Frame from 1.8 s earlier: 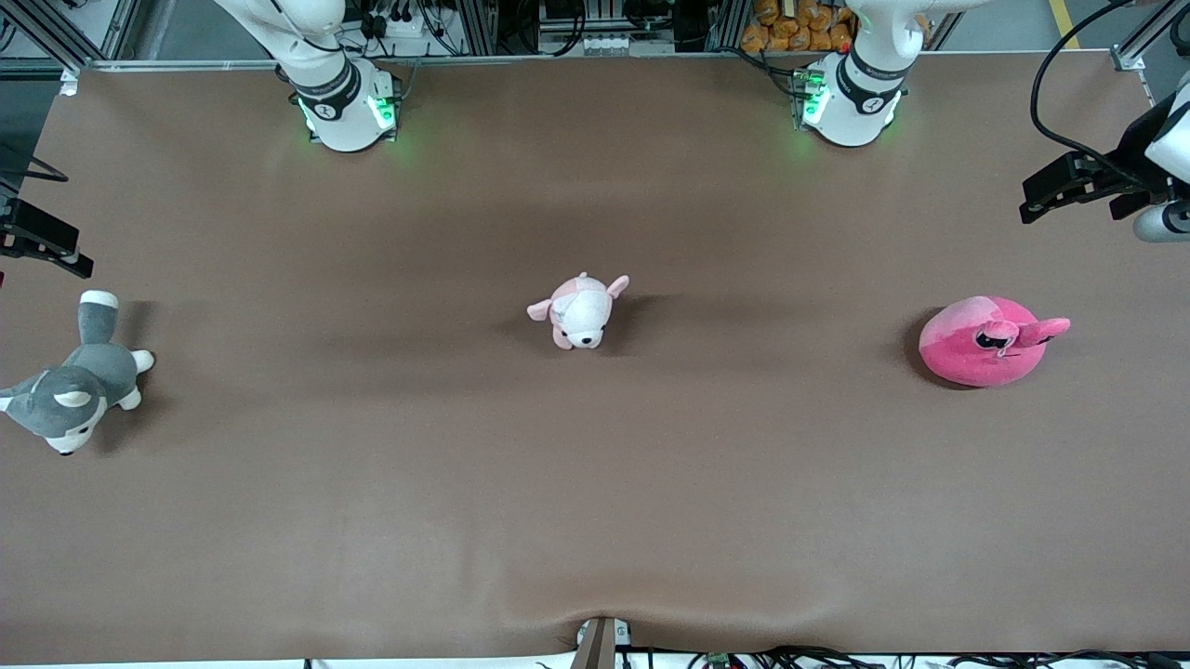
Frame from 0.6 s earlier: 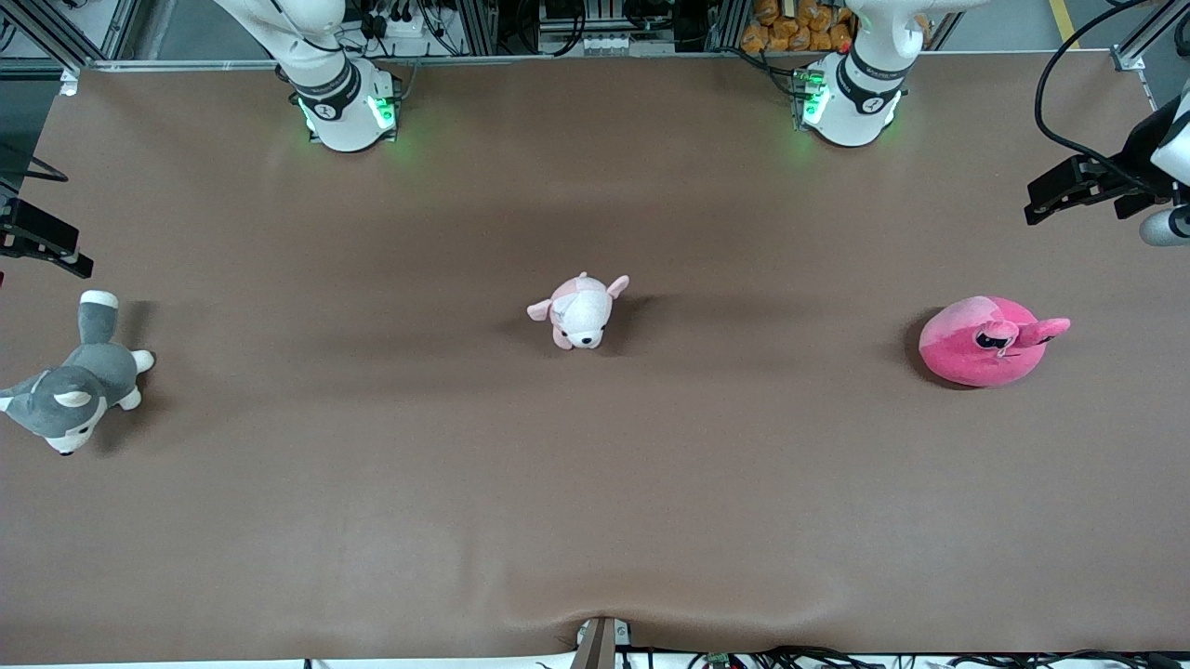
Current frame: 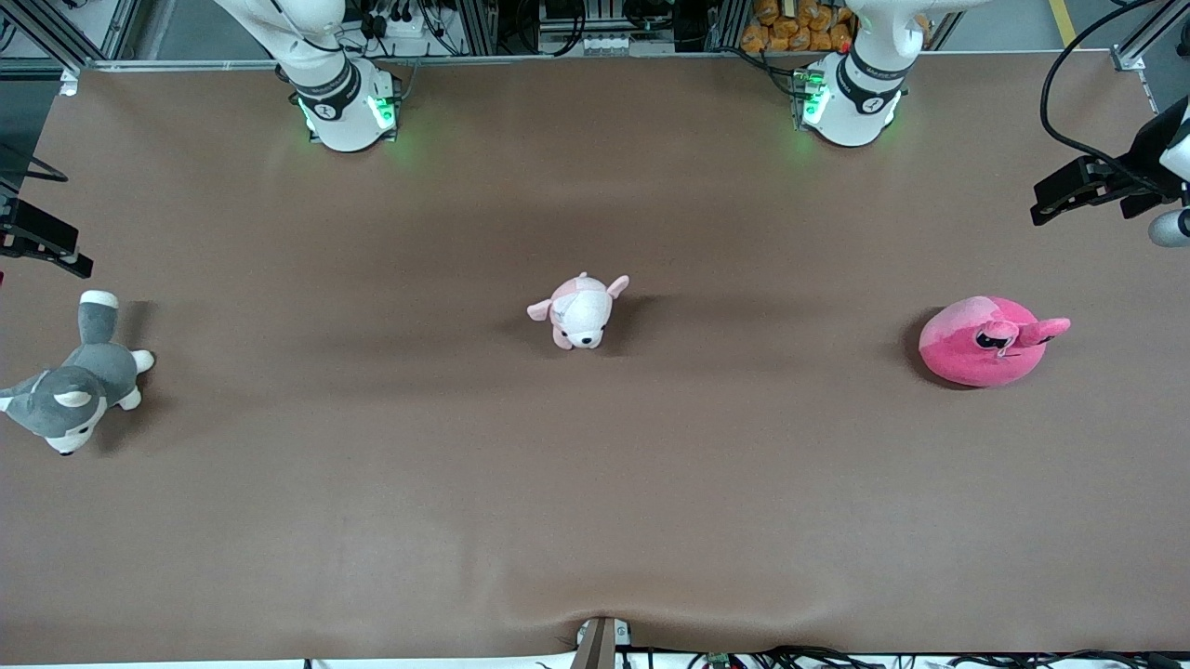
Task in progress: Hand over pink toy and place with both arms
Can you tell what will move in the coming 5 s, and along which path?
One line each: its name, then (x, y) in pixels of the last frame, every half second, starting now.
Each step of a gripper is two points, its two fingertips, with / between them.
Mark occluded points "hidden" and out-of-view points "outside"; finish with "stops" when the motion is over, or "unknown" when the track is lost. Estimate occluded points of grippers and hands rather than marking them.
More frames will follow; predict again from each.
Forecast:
robot's left gripper: (1039, 223)/(1123, 214) (1054, 226)/(1141, 214) (1082, 237)/(1166, 217) (1059, 267)/(1113, 220) (1071, 286)/(1103, 230) (1114, 303)/(1120, 247) (1074, 320)/(1072, 265) (1060, 338)/(1056, 288) (1053, 342)/(1050, 306) (1045, 336)/(1045, 330) (1044, 335)/(1045, 328)

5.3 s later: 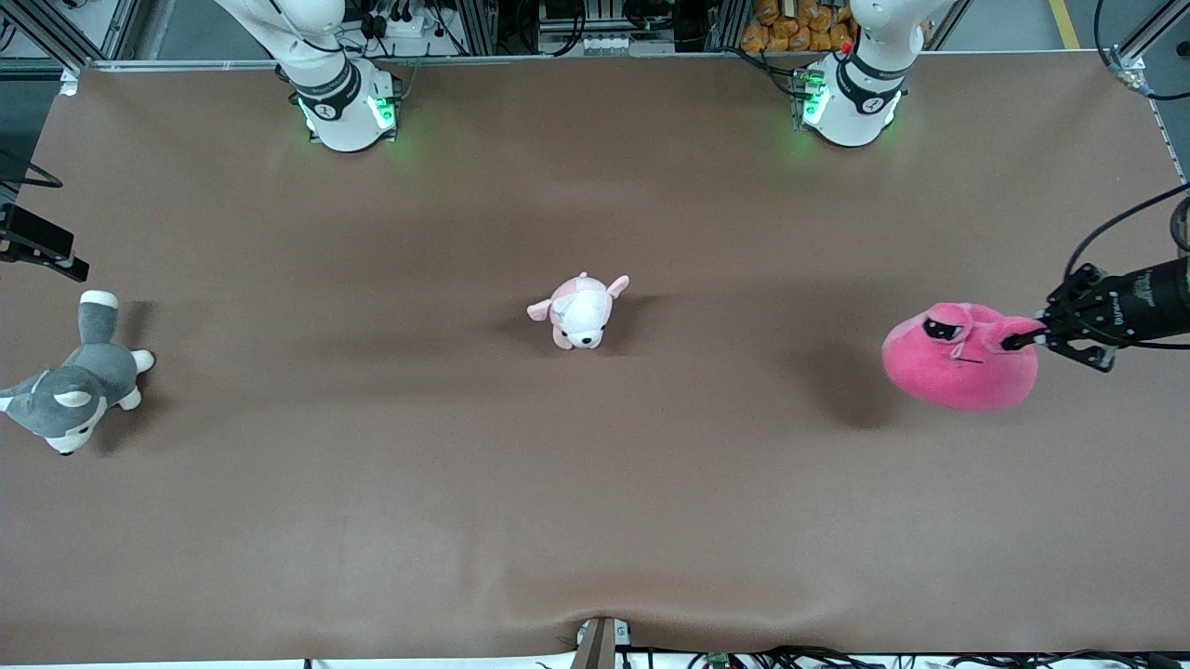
bright pink plush toy: (961, 359) (846, 336) (730, 313) (665, 307) (611, 305) (559, 303) (550, 303) (542, 306) (540, 307) (545, 310) (516, 326)
robot's left gripper: (1021, 336)/(1021, 329) (915, 327)/(914, 319) (765, 288)/(764, 280) (664, 266)/(662, 258) (606, 256)/(604, 249) (582, 261)/(580, 253) (571, 262)/(569, 255) (555, 270)/(553, 263) (555, 270)/(552, 263) (557, 273)/(555, 265) (564, 283)/(558, 265)
robot's right gripper: outside/(82, 275) outside/(82, 275) outside/(82, 276) (35, 310)/(108, 300) (149, 330)/(193, 316) (253, 247)/(278, 271) (420, 192)/(453, 250) (485, 204)/(512, 265) (471, 250)/(493, 308) (500, 284)/(505, 299) (491, 296)/(493, 305)

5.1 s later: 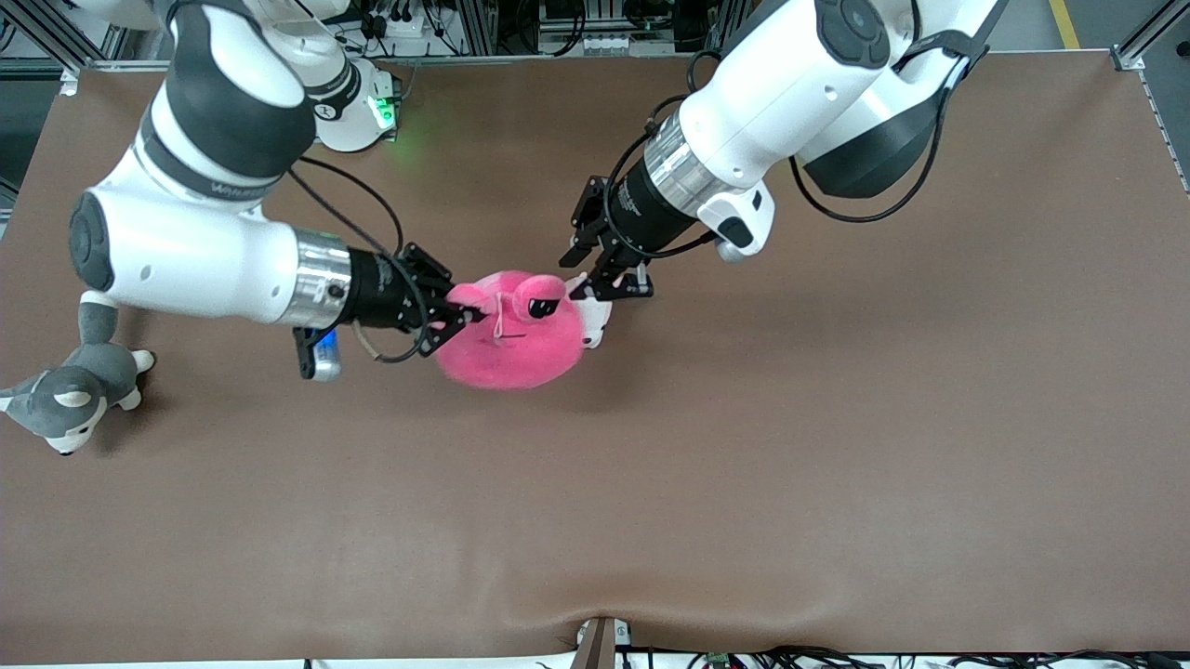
bright pink plush toy: (508, 331) (438, 343) (369, 356) (324, 367) (322, 375) stops
robot's left gripper: (576, 293)/(566, 264) (703, 324)/(704, 258) (840, 353)/(873, 297) (945, 346)/(998, 308) (1024, 293)/(1096, 266) (1012, 216)/(1085, 195) (1000, 204)/(1075, 189) (1019, 208)/(1098, 192) stops
robot's right gripper: (480, 306)/(483, 315) (361, 355)/(363, 363) (295, 359)/(298, 365) (270, 351)/(284, 371) (182, 347)/(220, 377) (182, 300)/(260, 277) (197, 214)/(279, 194) (183, 215)/(266, 197) (153, 219)/(238, 204) outside/(84, 242) outside/(89, 245)

